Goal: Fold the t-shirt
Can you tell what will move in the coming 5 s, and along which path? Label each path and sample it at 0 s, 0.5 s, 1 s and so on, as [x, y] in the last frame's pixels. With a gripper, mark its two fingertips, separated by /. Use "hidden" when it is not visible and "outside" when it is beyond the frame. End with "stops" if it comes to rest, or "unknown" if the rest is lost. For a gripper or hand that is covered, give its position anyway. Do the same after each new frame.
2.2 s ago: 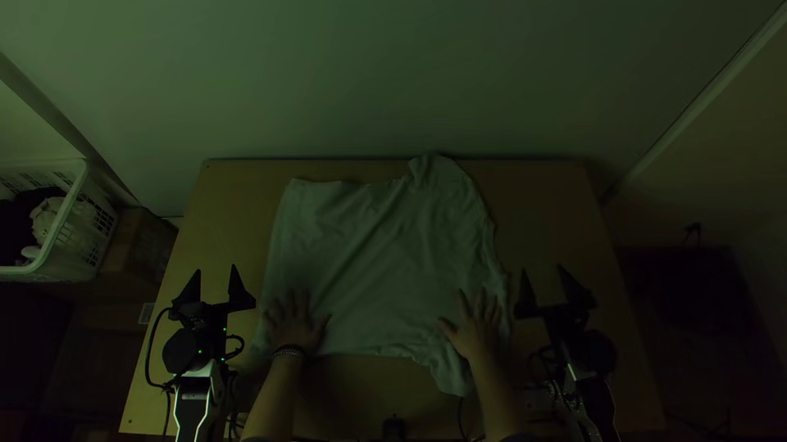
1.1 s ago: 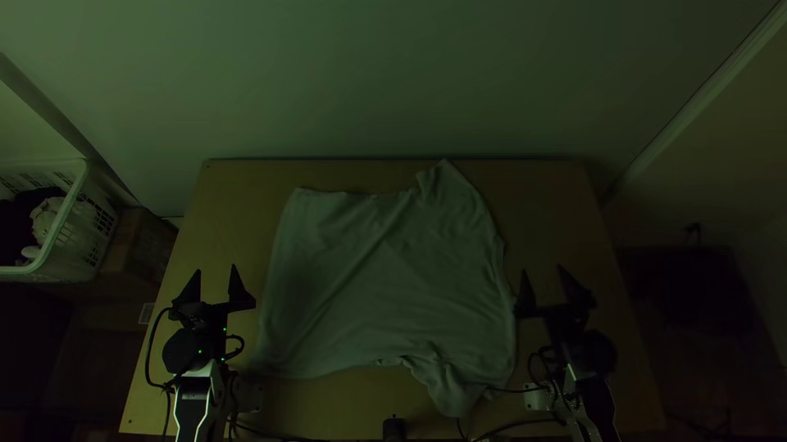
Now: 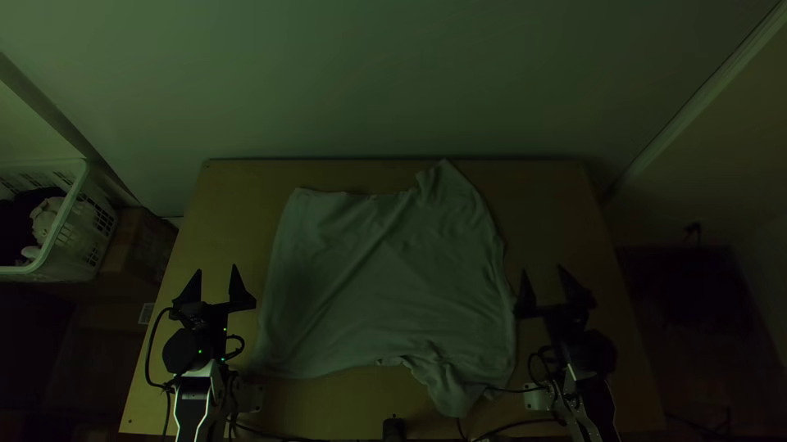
robot's left gripper: [200, 270]/[239, 265] [203, 270]/[242, 266] [202, 271]/[242, 267] [191, 233]/[233, 229] [201, 170]/[243, 169] [243, 166]/[278, 167] [261, 174]/[292, 175] [272, 187]/[301, 187] stops
robot's right gripper: [521, 269]/[559, 264] [519, 270]/[556, 265] [535, 260]/[575, 257] [542, 221]/[587, 217] [525, 158]/[568, 153] [498, 145]/[533, 143] [479, 156]/[509, 159] [474, 164]/[502, 169] [473, 166]/[501, 171] [468, 182]/[494, 187] [458, 185]/[484, 190]

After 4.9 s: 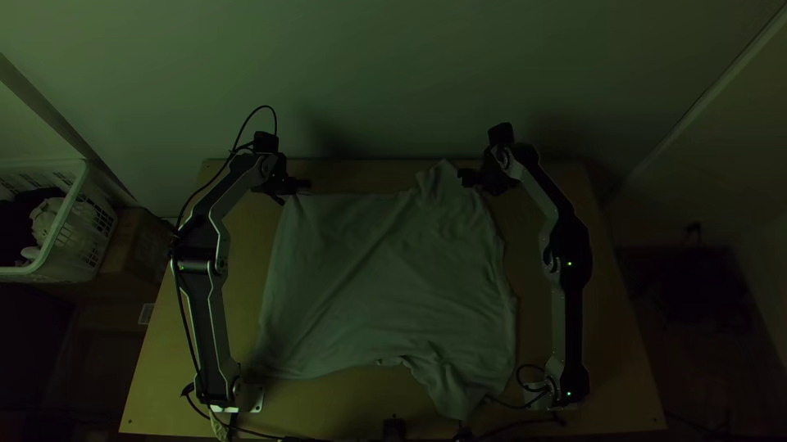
light gray t-shirt: [390, 285] [390, 285] [390, 284] [389, 284] [389, 284] [389, 290] [389, 297] stops
robot's left gripper: [277, 191]/[305, 191] [277, 191]/[305, 191] [265, 191]/[293, 190] [274, 186]/[274, 186] [268, 188]/[268, 188] [265, 209]/[265, 209] [262, 228]/[262, 228] [264, 248]/[264, 248] [248, 250]/[280, 247] [250, 246]/[280, 242] [237, 270]/[269, 268]
robot's right gripper: [459, 184]/[486, 189] [461, 187]/[487, 191] [471, 187]/[498, 191] [476, 174]/[504, 179] [481, 182]/[510, 187] [488, 199]/[519, 203] [489, 222]/[520, 225] [486, 247]/[518, 249] [487, 263]/[518, 265] [498, 248]/[532, 251] [508, 270]/[544, 275]

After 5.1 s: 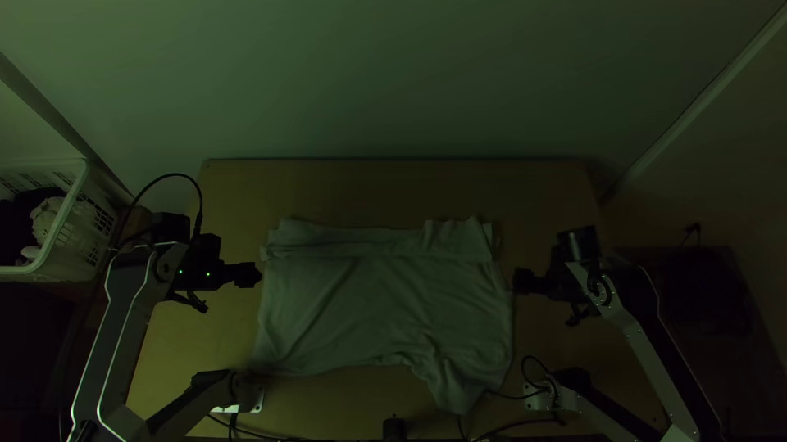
robot's left gripper: [230, 278]/[264, 276] [218, 330]/[254, 334] [218, 350]/[252, 362] [223, 358]/[255, 371] [226, 362]/[257, 375] [232, 358]/[262, 371] [234, 357]/[262, 372] [233, 357]/[261, 372] [230, 343]/[260, 354] [243, 331]/[243, 331] [247, 300]/[247, 300]
robot's right gripper: [511, 279]/[547, 285] [502, 311]/[539, 316] [500, 341]/[537, 346] [496, 346]/[532, 351] [491, 346]/[527, 351] [489, 343]/[524, 349] [493, 357]/[528, 362] [485, 363]/[519, 361] [493, 353]/[528, 352] [500, 335]/[535, 335] [496, 312]/[531, 312]

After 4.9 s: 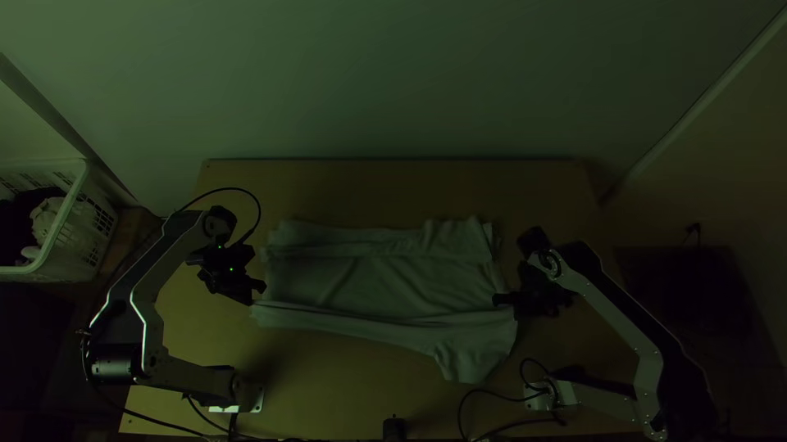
light gray t-shirt: [392, 289] [392, 276] [391, 266] [390, 259] [389, 256] [389, 255] [389, 255] [389, 255] [389, 255] [390, 255] [379, 255]
robot's left gripper: [247, 305]/[247, 305] [248, 271]/[248, 271] [254, 242]/[254, 242] [261, 226]/[261, 226] [257, 218]/[286, 218] [257, 212]/[285, 206] [246, 232]/[266, 220] [253, 251]/[270, 240] [269, 254]/[286, 245] [292, 249]/[311, 242] [283, 253]/[305, 247]
robot's right gripper: [497, 317]/[532, 317] [494, 288]/[530, 289] [489, 260]/[524, 262] [487, 232]/[520, 236] [482, 215]/[512, 219] [480, 198]/[511, 202] [496, 184]/[529, 191] [512, 162]/[543, 175] [518, 157]/[549, 171] [522, 156]/[554, 172] [519, 170]/[550, 185]

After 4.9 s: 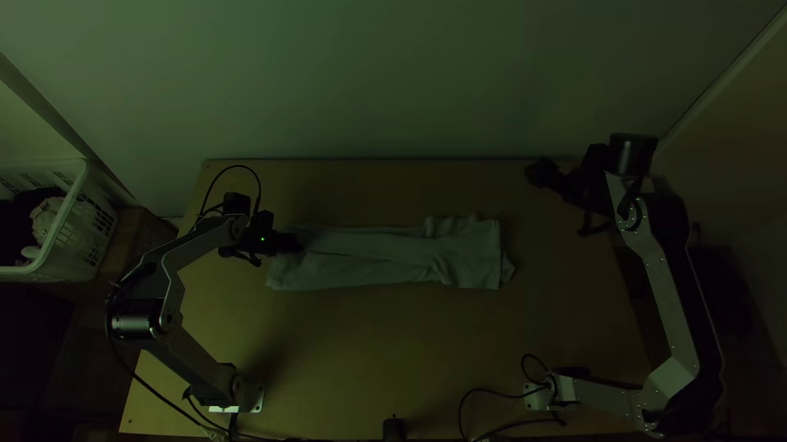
light gray t-shirt: [390, 255] [344, 255] [311, 253] [309, 247] [331, 248] [353, 249] [365, 252] [371, 254] stops
robot's left gripper: [289, 252]/[311, 247] [242, 252]/[265, 244] [204, 240]/[232, 234] [209, 217]/[241, 216] [258, 204]/[292, 208] [315, 204]/[349, 211] [354, 218]/[386, 229] [400, 228]/[431, 241] [404, 225]/[435, 238] [326, 158]/[363, 163] [205, 142]/[247, 140]
robot's right gripper: [521, 166]/[551, 182] [520, 174]/[552, 187] [521, 180]/[554, 192] [522, 187]/[555, 198] [529, 190]/[562, 202] [532, 197]/[565, 208] [540, 204]/[573, 216] [537, 221]/[569, 234] [535, 224]/[567, 235] [548, 192]/[585, 199] [582, 168]/[628, 169]

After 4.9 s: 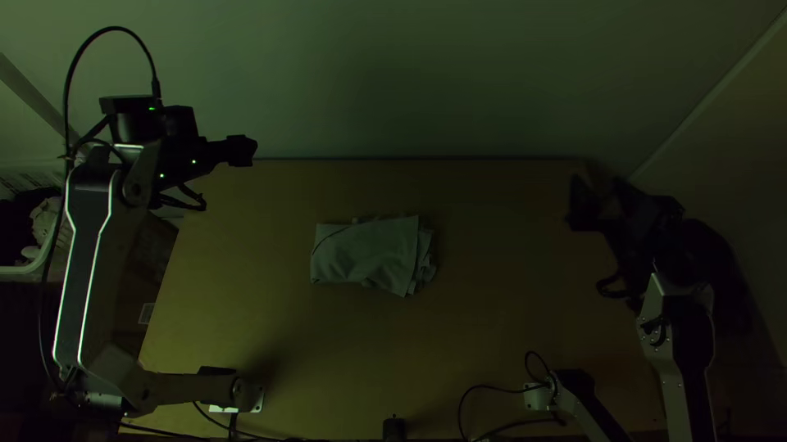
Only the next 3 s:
robot's left gripper: [223, 144]/[263, 142] [181, 167]/[226, 165] [163, 226]/[208, 221] [200, 269]/[239, 266] stops
robot's right gripper: [570, 171]/[614, 173] [608, 195]/[660, 194] [593, 244]/[643, 243] [546, 261]/[586, 260] [537, 266]/[572, 267] stops

